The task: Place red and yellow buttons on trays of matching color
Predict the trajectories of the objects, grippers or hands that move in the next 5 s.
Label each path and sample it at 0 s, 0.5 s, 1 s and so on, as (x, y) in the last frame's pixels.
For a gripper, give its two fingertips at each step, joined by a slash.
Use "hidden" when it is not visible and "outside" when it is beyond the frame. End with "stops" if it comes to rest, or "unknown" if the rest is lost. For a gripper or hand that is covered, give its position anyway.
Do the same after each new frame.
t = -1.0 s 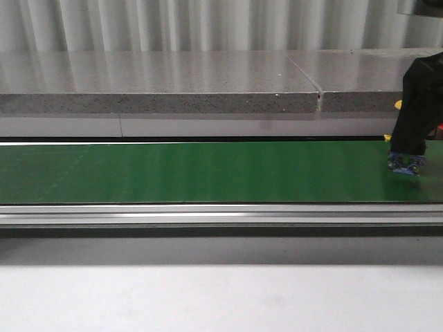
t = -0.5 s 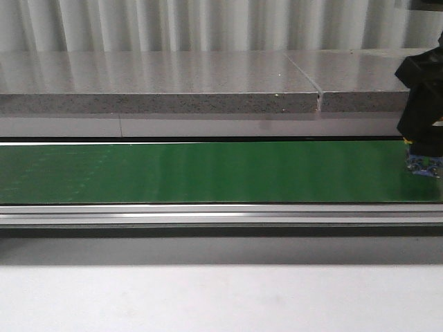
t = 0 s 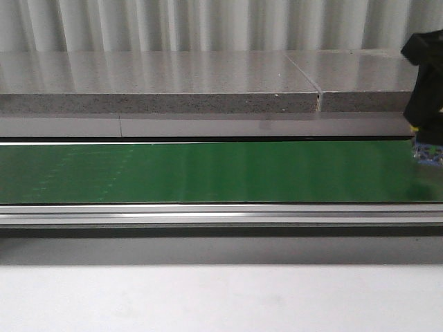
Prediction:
robot's right gripper: (427, 122)/outside outside outside outside outside outside outside outside outside outside outside

